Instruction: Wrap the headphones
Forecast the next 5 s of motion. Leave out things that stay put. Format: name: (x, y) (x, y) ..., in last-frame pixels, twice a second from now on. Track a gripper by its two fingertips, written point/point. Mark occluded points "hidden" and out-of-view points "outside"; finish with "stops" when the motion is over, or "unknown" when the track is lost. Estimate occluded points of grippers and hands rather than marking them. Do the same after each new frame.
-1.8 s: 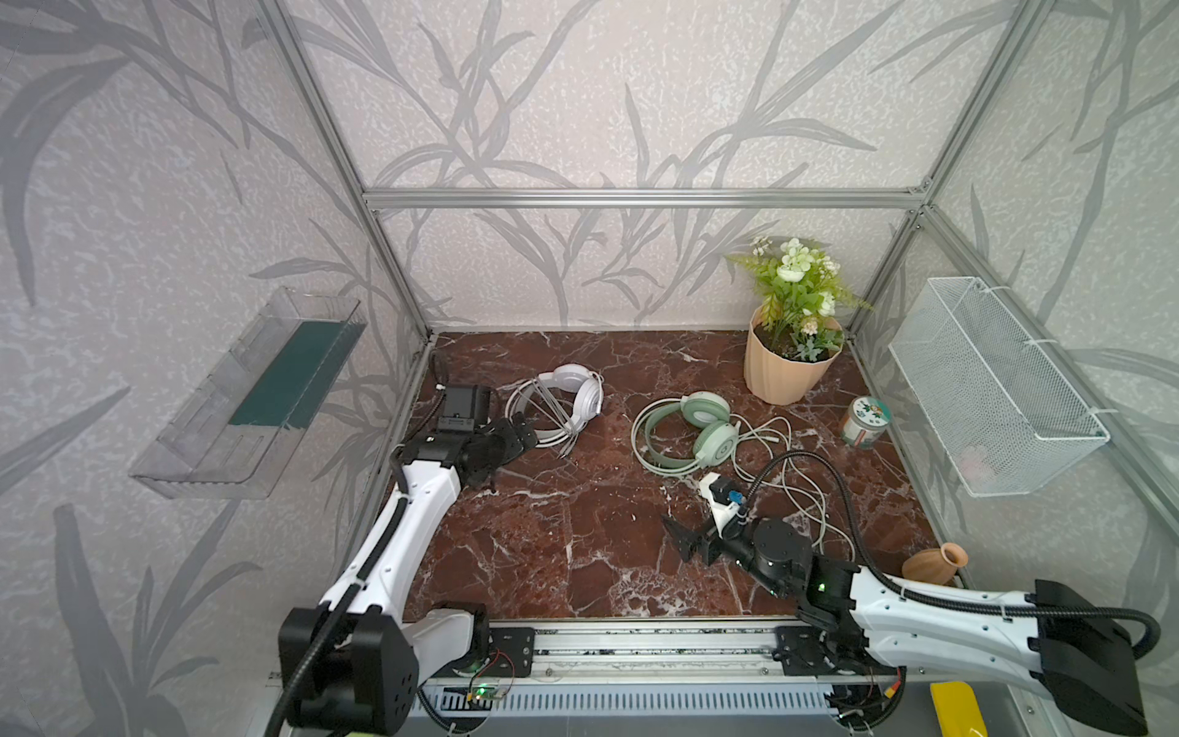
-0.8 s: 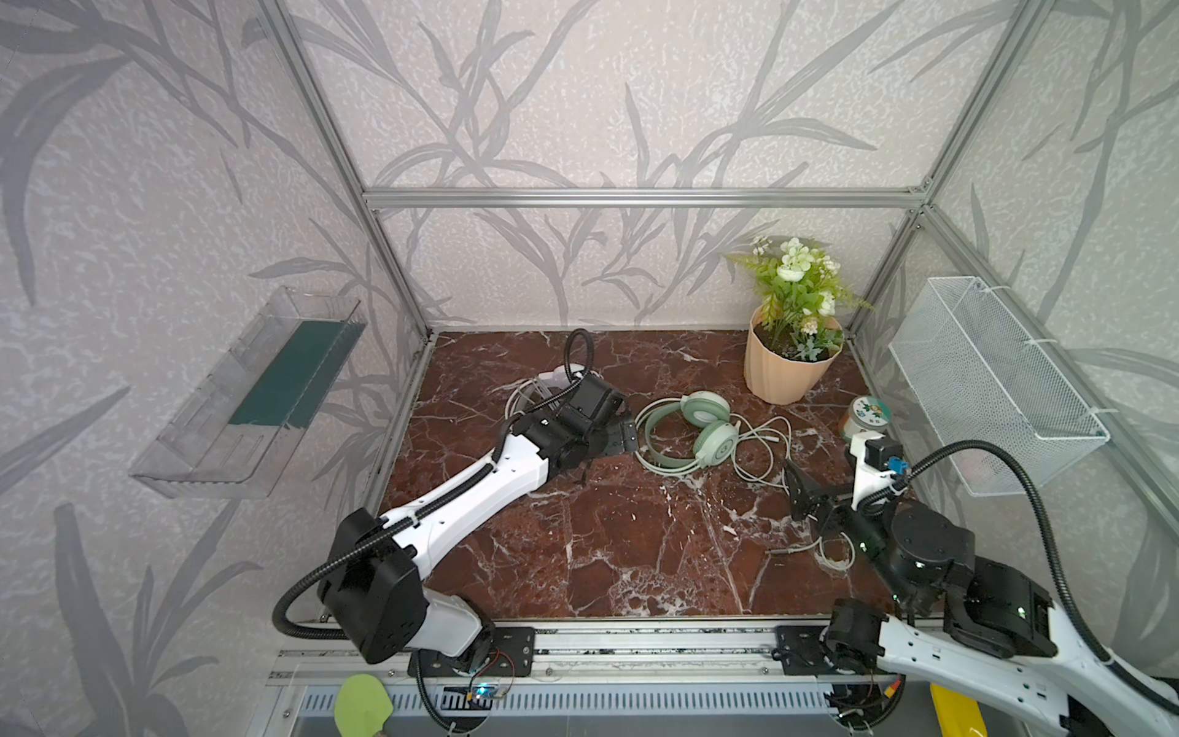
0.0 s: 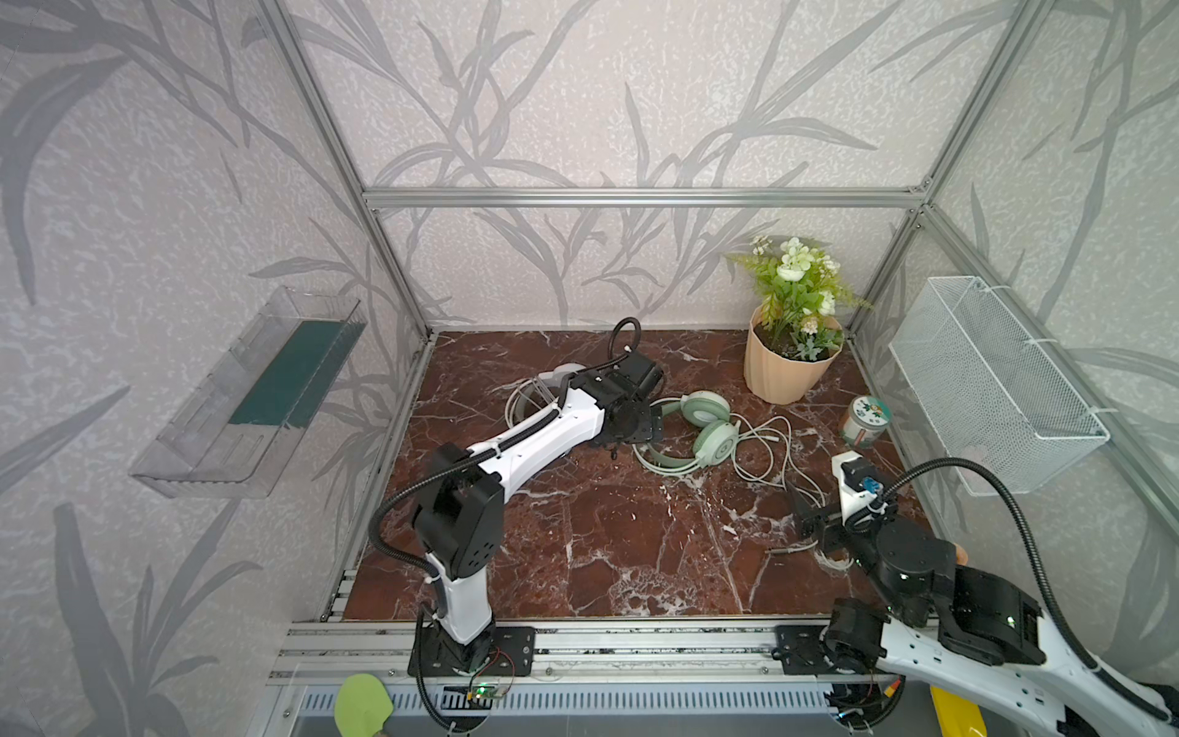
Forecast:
green headphones with cable: (693, 435) (693, 435) (693, 435) (696, 433) (690, 435) (694, 412) (685, 385) (656, 369) (630, 393) (617, 400) (608, 390)
left gripper: (654, 442)/(652, 424) (648, 440)/(647, 424) (645, 440)/(643, 427) (643, 439)/(643, 429) (637, 437)/(637, 428) (633, 417)/(633, 407) (619, 391)/(619, 381) (579, 382)/(578, 373) (550, 404)/(548, 394) (537, 411)/(535, 401) (527, 405)/(525, 394)
right gripper: (788, 492)/(816, 483) (787, 494)/(814, 485) (788, 494)/(816, 485) (787, 494)/(814, 485) (785, 492)/(814, 485) (781, 485)/(813, 479) (782, 487)/(818, 479) (758, 470)/(800, 452) (754, 453)/(796, 433) (745, 451)/(785, 432) (726, 457)/(767, 436)

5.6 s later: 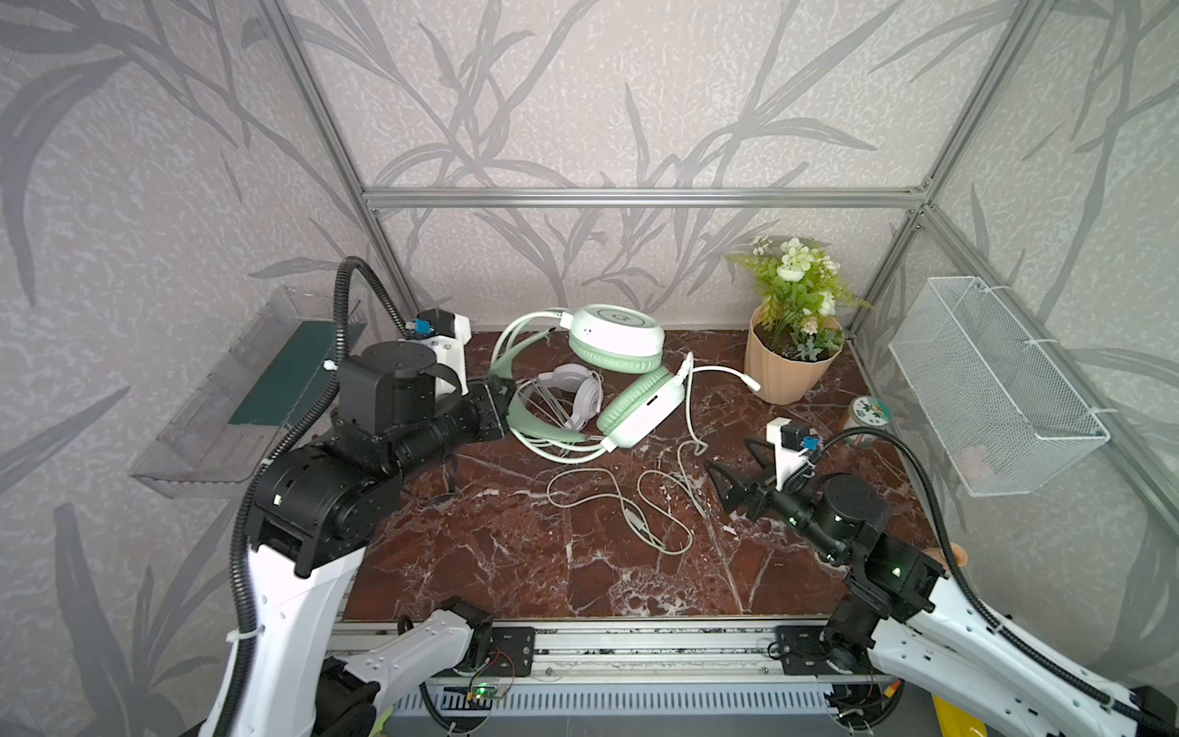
left gripper: (516, 398)/(514, 387) (523, 391)/(521, 381) (531, 394)/(529, 385) (540, 391)/(538, 381) (538, 391)/(537, 381) (537, 390)/(536, 381) (536, 387)/(534, 378) (538, 392)/(536, 383) (540, 398)/(538, 389) (540, 406)/(538, 396) (533, 416)/(531, 407)
right gripper: (706, 462)/(746, 440) (685, 466)/(726, 444) (682, 453)/(707, 448) (672, 451)/(696, 448) (680, 454)/(699, 449) (683, 462)/(698, 455) (682, 470)/(694, 464) (678, 463)/(689, 459) (674, 453)/(684, 450) (682, 444)/(691, 442) (739, 443)/(749, 441)

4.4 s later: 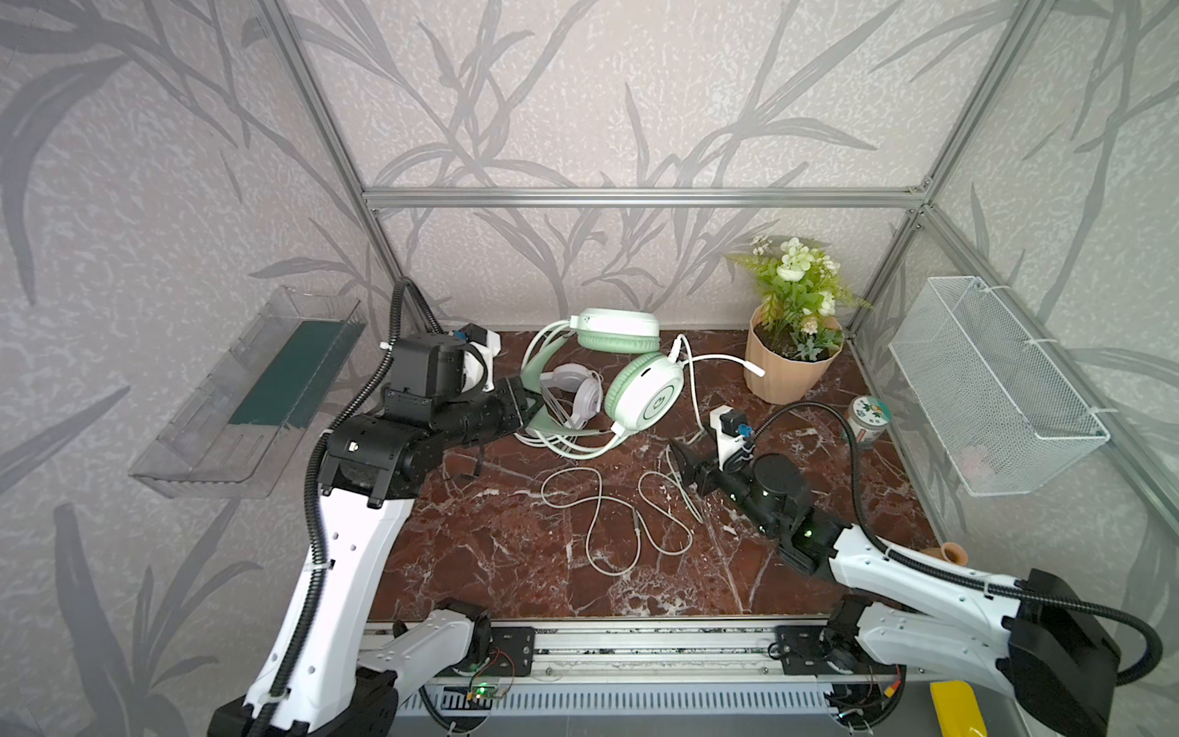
green headphones with cable: (606, 378) (600, 395) (597, 417) (618, 473) (629, 513) (632, 529) (595, 483) (549, 455) (612, 512) (650, 545) (655, 529)
left gripper: (542, 404)/(540, 394) (534, 414)/(533, 405) (531, 429)/(529, 420) (559, 466)/(560, 455) (563, 497)/(566, 486) (558, 512)/(562, 501) (521, 486)/(521, 475) (479, 475)/(477, 464) (540, 492)/(542, 481) (577, 509)/(580, 497) (583, 497)/(587, 486)
right gripper: (670, 444)/(680, 442) (728, 443)/(737, 441) (773, 441)/(782, 439) (735, 420)/(743, 416) (702, 403)/(708, 399) (663, 391)/(669, 387) (691, 415)/(695, 410) (707, 461)/(711, 455) (683, 411)/(689, 405) (648, 372)/(654, 368) (651, 379)/(656, 374)

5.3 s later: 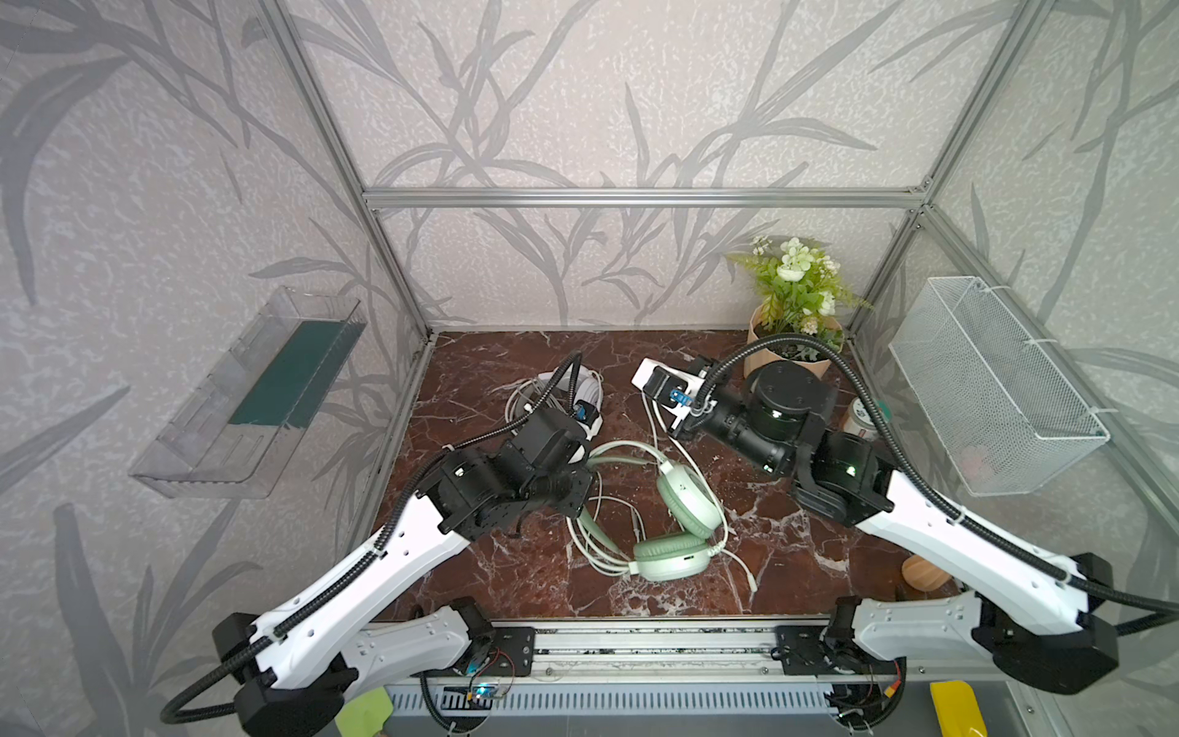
green headphones with cable: (658, 520) (666, 523) (680, 542) (676, 536) (663, 492) (643, 422) (620, 360) (610, 336) (590, 317) (588, 350) (594, 401)
left gripper: (588, 490)/(591, 479) (592, 492)/(596, 481) (601, 501)/(604, 490) (595, 489)/(598, 478) (589, 466)/(591, 456) (582, 432)/(580, 422) (572, 401)/(570, 392) (567, 391)/(566, 383) (553, 380)/(551, 371) (540, 398)/(537, 389) (535, 427)/(531, 418)
right gripper: (652, 383)/(658, 378) (633, 391)/(639, 385) (621, 391)/(626, 385) (655, 383)/(661, 377) (690, 394)/(697, 389) (715, 422)/(723, 417) (703, 444)/(711, 440) (665, 484)/(672, 477) (646, 511)/(652, 506) (619, 539)/(623, 532) (600, 551)/(602, 544)

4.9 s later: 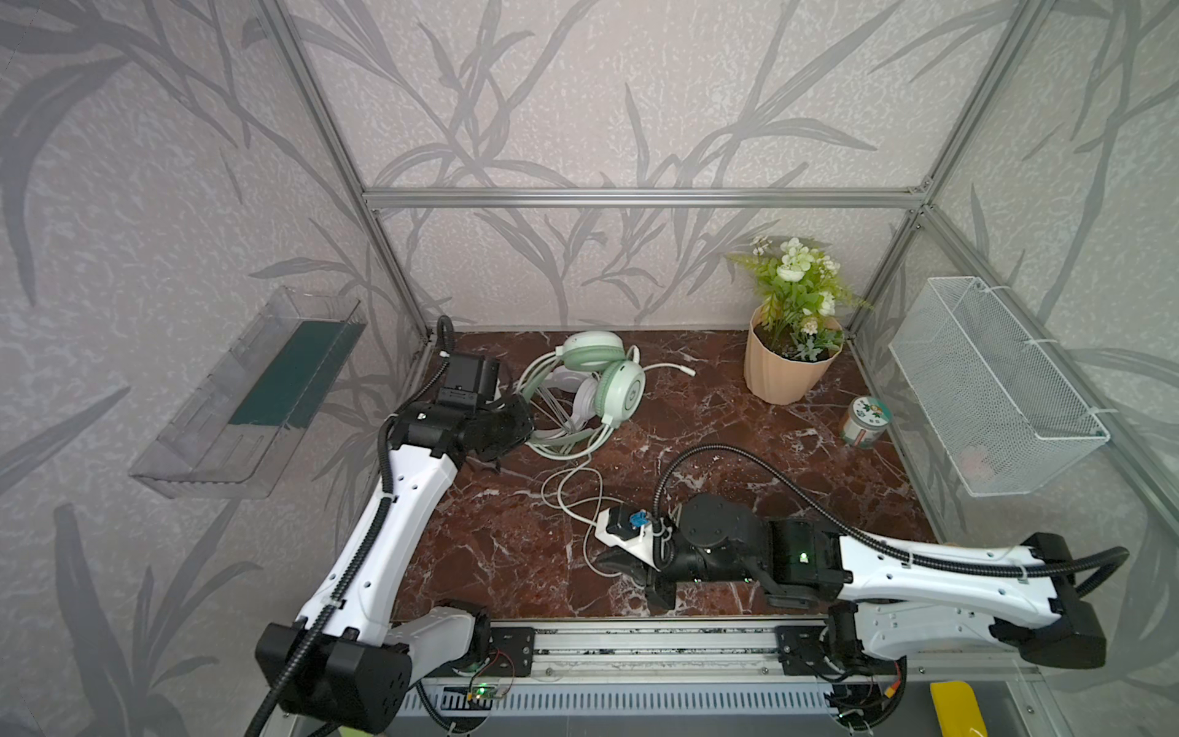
green headphones with cable: (589, 387) (613, 454) (636, 505) (648, 545) (634, 547) (621, 536) (634, 552) (650, 523) (647, 478) (633, 425) (625, 405)
left gripper: (531, 418)/(527, 409) (550, 460)/(549, 450) (564, 492)/(566, 481) (579, 513)/(583, 502) (561, 513)/(564, 502) (545, 502)/(548, 490) (560, 508)/(563, 497) (576, 491)/(578, 482) (581, 459)/(581, 450) (561, 435)/(560, 425) (548, 423)/(546, 413)
right gripper: (595, 562)/(597, 555) (620, 506)/(622, 499) (645, 448)/(648, 442) (659, 438)/(663, 432) (668, 447)/(671, 442) (670, 467)/(672, 462) (671, 454)/(675, 448) (678, 414)/(683, 408) (678, 433)/(683, 427) (674, 474)/(678, 467) (653, 509)/(657, 502)

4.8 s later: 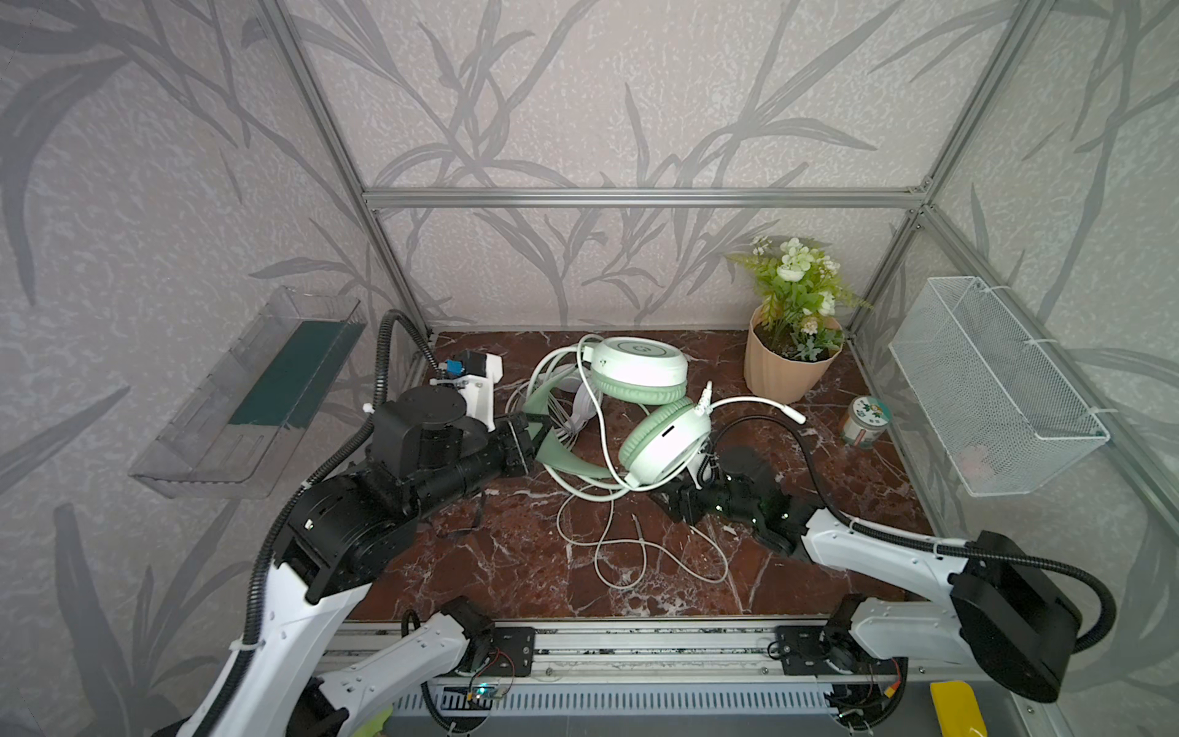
green headphones with cable: (630, 413) (616, 393) (597, 373) (580, 370) (589, 410) (618, 469) (643, 510) (651, 521) (647, 529) (641, 529) (644, 485)
left gripper: (551, 426)/(549, 416) (543, 418)/(541, 409) (530, 408)/(526, 398) (518, 404)/(514, 395) (532, 430)/(530, 421) (564, 461)/(566, 450) (585, 483)/(588, 472) (579, 489)/(583, 478) (563, 485)/(567, 474) (557, 479)/(561, 469) (558, 452)/(560, 443)
right gripper: (648, 496)/(652, 488) (659, 528)/(664, 522) (673, 539)/(679, 533) (673, 574)/(677, 567) (663, 563)/(665, 555) (666, 517)/(668, 509) (660, 466)/(663, 458) (662, 417)/(667, 411) (672, 409)/(678, 403) (664, 413)/(669, 408) (663, 419)/(668, 413)

